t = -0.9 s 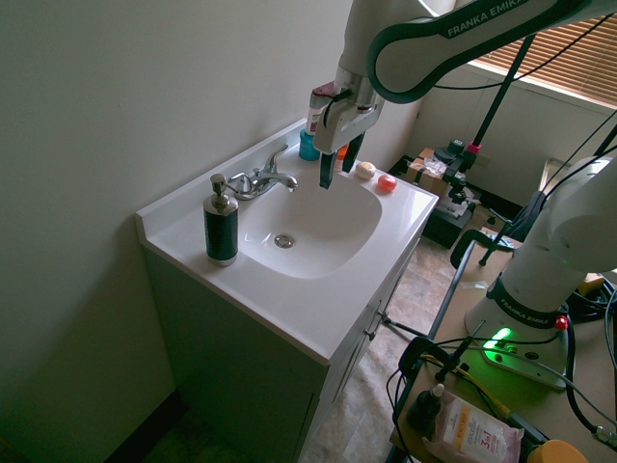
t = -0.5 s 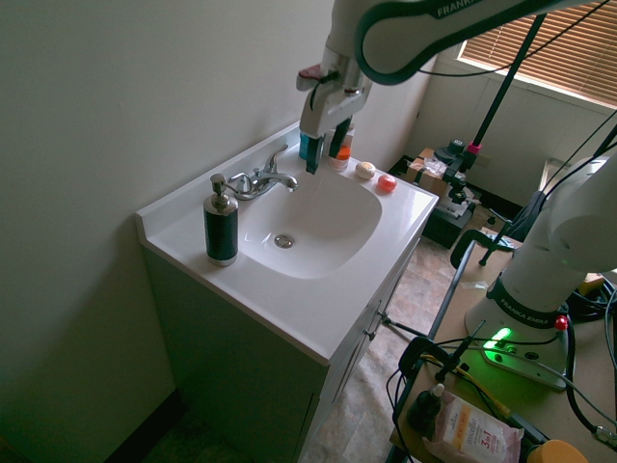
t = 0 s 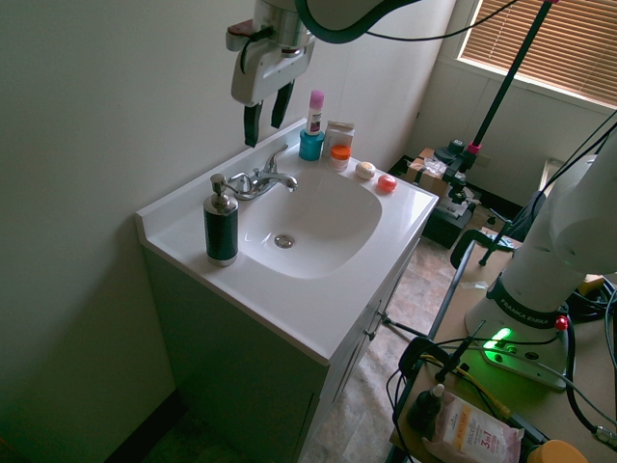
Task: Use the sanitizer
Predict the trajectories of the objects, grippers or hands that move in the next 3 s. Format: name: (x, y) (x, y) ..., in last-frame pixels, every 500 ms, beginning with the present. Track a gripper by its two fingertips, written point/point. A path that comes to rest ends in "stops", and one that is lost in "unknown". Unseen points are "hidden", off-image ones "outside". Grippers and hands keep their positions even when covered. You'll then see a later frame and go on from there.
robot gripper: (251, 146)/(276, 127) (218, 152)/(239, 135) (213, 162)/(225, 154) (215, 172)/(220, 170) (218, 179)/(222, 177) (219, 177)/(223, 174) (219, 173)/(224, 170)

